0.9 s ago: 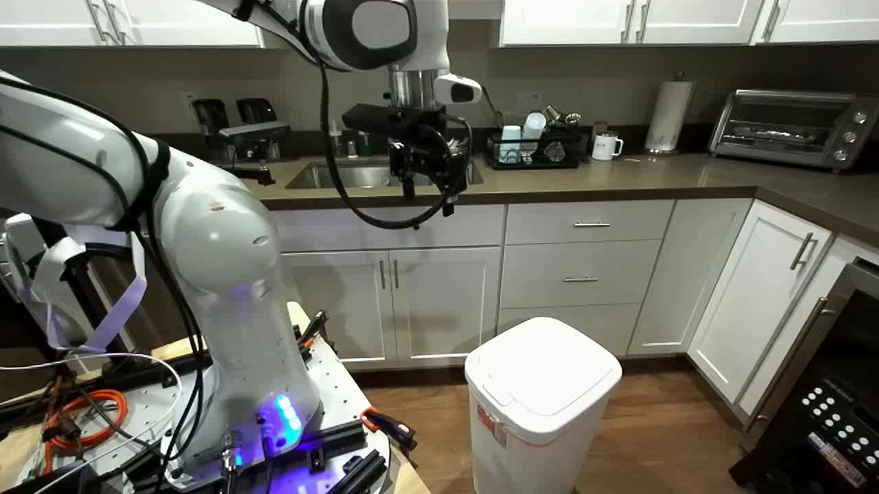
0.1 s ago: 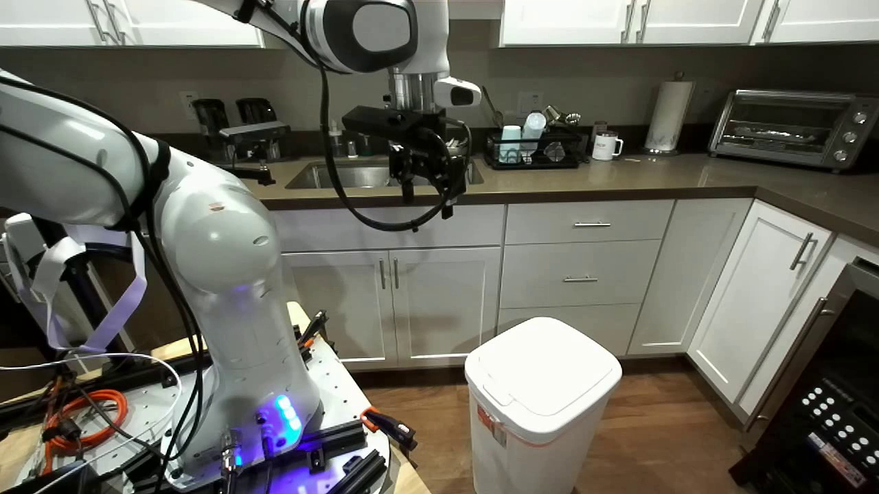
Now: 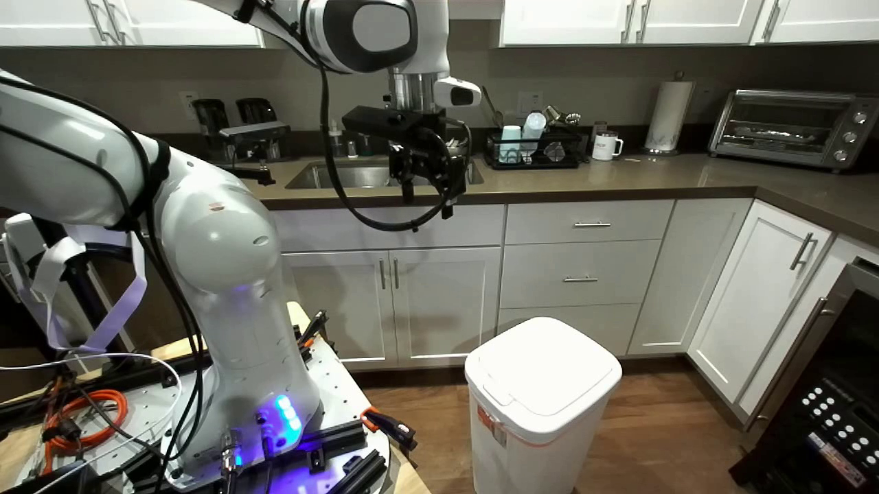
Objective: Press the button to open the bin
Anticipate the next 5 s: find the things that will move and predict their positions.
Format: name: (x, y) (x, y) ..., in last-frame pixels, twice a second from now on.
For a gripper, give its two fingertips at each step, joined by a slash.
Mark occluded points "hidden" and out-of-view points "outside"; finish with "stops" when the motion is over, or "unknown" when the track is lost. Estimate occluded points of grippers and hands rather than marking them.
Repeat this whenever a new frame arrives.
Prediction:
gripper: (447, 217)/(412, 205) (457, 224)/(423, 210) (463, 236)/(429, 222) (488, 247)/(454, 234) (493, 297)/(462, 282) (485, 346)/(455, 331) (472, 383)/(442, 365) (478, 388)/(450, 371) (477, 425)/(451, 404) (481, 425)/(454, 405) (490, 411)/(464, 395)

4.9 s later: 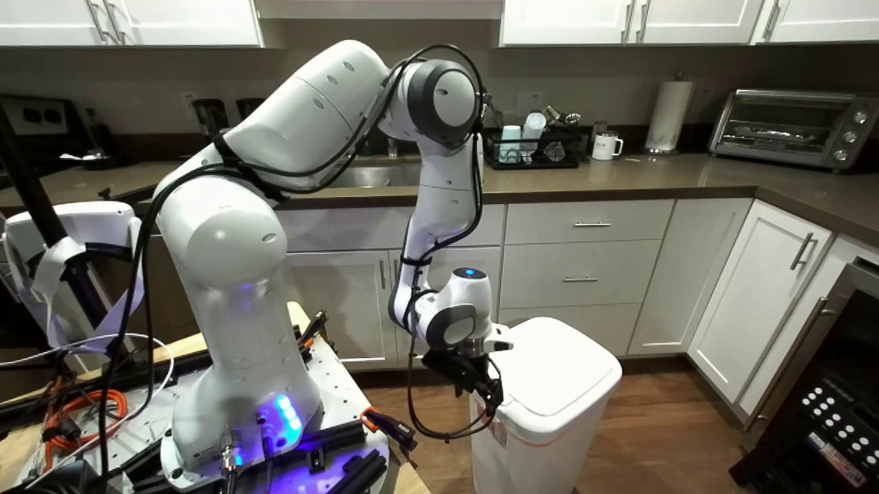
white bin lid: (545, 366) (545, 366) (545, 366) (545, 366) (545, 366) (545, 366) (545, 366) (545, 366) (545, 366) (548, 363) (579, 318)
gripper: (488, 415)/(460, 397) (494, 408)/(477, 398) (493, 403)/(491, 402) (492, 403)/(492, 402) (493, 402)/(493, 401) (497, 395)/(497, 395) (487, 414)/(487, 413) (490, 401)/(490, 401) (498, 382)/(497, 382) (493, 398)/(493, 398) (501, 395)/(500, 395)

